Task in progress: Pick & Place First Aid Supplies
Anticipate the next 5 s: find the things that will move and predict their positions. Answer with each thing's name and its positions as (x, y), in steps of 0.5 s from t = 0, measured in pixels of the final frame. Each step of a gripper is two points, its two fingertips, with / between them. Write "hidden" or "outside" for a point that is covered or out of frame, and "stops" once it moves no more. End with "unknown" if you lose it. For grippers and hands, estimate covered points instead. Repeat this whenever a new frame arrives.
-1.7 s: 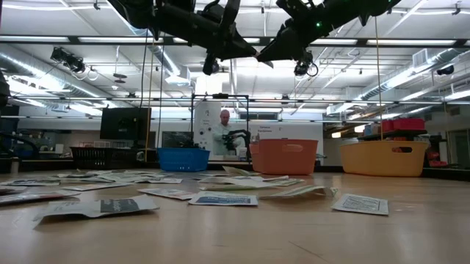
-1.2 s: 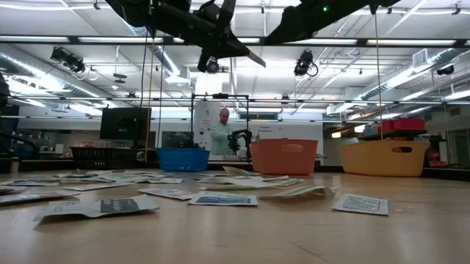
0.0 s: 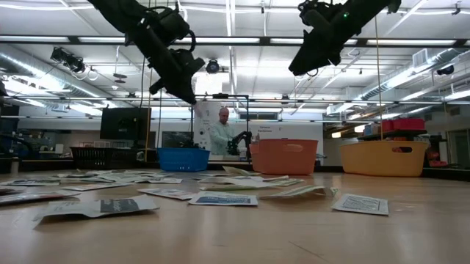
small white sachet: (197, 109) (190, 128) (188, 138) (187, 145) hidden hidden hidden hidden hidden hidden hidden
robot's left gripper: (195, 103)/(195, 103) (187, 120)/(187, 120) (184, 138)/(185, 138) (182, 137)/(187, 137) (188, 134)/(199, 130) (203, 87)/(210, 80) (212, 40)/(215, 27) (215, 32)/(218, 17) (199, 21)/(199, 4) (186, 11)/outside (185, 10)/outside
robot's right gripper: (289, 70)/(293, 74) (291, 71)/(291, 71) (291, 71)/(291, 71) (291, 71)/(291, 71) (291, 71)/(291, 71) (290, 69)/(290, 69) (291, 62)/(291, 62) (293, 109)/(290, 109) (306, 148)/(284, 140) (296, 176)/(272, 162) (292, 175)/(270, 163)

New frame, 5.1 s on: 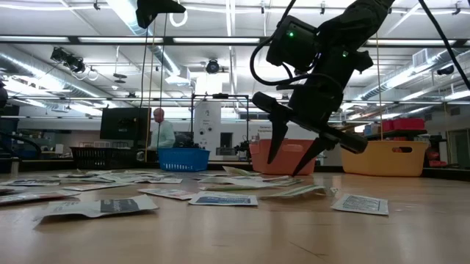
narrow wrapped bandage: (280, 183) (273, 181) (266, 180) (259, 179) (252, 173) (250, 159) (252, 159) (257, 174) (259, 178) stops
robot's left gripper: (185, 10)/outside (184, 11)/outside (184, 11)/outside (184, 11)/outside (184, 12)/outside (185, 12)/outside (185, 11)/outside (190, 2)/outside (190, 2)/outside (190, 4)/outside (187, 5)/outside
robot's right gripper: (292, 176)/(270, 163) (286, 182)/(265, 170) (283, 181)/(268, 173) (278, 179)/(277, 179) (272, 160)/(272, 160) (266, 131)/(266, 131) (259, 118)/(259, 118) (256, 62)/(256, 62) (256, 51)/(257, 53) (248, 73)/(253, 79) (241, 93)/(245, 98)

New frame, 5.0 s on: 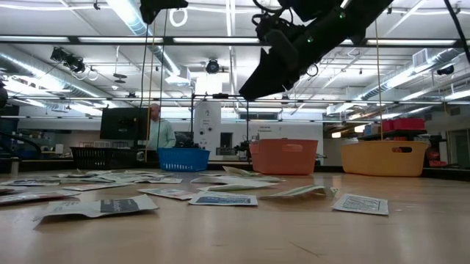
robot's right gripper: (241, 93)/(245, 98) (238, 117)/(242, 120) (243, 157)/(243, 154) (245, 166)/(243, 159) (245, 180)/(243, 172) (249, 182)/(249, 179) (253, 184)/(253, 184) (251, 164)/(251, 164) (253, 158)/(254, 157) (254, 159)/(259, 161) (261, 163)/(266, 165)

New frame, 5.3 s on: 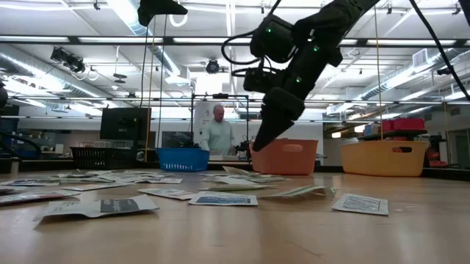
narrow wrapped bandage: (257, 177) (257, 177) (257, 177) (257, 177) (257, 177) (257, 176) (257, 176) (260, 176) (261, 170) (263, 156) (273, 108)
robot's left gripper: (187, 12)/outside (187, 12)/outside (182, 13)/outside (166, 7)/outside (163, 9)/outside (163, 9)/outside (163, 9)/outside (164, 9)/outside (164, 9)/outside (165, 6)/outside outside
robot's right gripper: (254, 149)/(254, 148) (260, 152)/(258, 151) (255, 135)/(253, 137) (257, 148)/(254, 150) (258, 169)/(257, 169) (253, 173)/(255, 173) (258, 180)/(259, 180) (265, 183)/(265, 182) (266, 183)/(266, 183) (258, 152)/(258, 152) (265, 90)/(265, 90)

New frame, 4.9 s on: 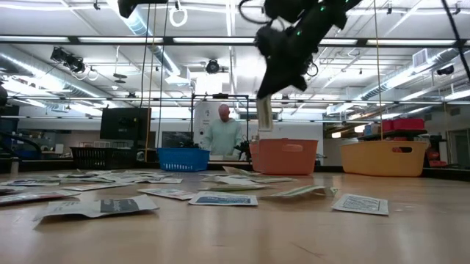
narrow wrapped bandage: (264, 113) (308, 90) (337, 106) (366, 130) (372, 134) hidden hidden hidden hidden hidden hidden
robot's left gripper: (167, 1)/outside outside outside outside stops
robot's right gripper: (259, 99)/(259, 99) (300, 79)/(300, 79) (329, 97)/(329, 97) (355, 121)/(355, 121) (363, 124)/(371, 123) (352, 124)/(366, 124) (337, 118)/(346, 121) (312, 93)/(318, 102) (314, 58)/(303, 73) (327, 94)/(291, 109) (332, 134)/(281, 139)

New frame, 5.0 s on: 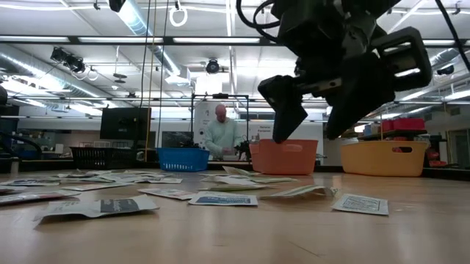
wide green-and-white bandage packet: (299, 192) (299, 192) (299, 192) (297, 192) (297, 178) (301, 172) (305, 144) (305, 106) (318, 76) (329, 85) (351, 102)
robot's right gripper: (332, 134)/(281, 139) (335, 168)/(274, 162) (338, 199)/(279, 188) (333, 200)/(295, 194) (322, 200)/(302, 196) (316, 194)/(305, 192) (315, 165)/(309, 163) (314, 122)/(310, 122) (321, 90)/(320, 90) (329, 94)/(330, 94) (351, 109)/(352, 110)

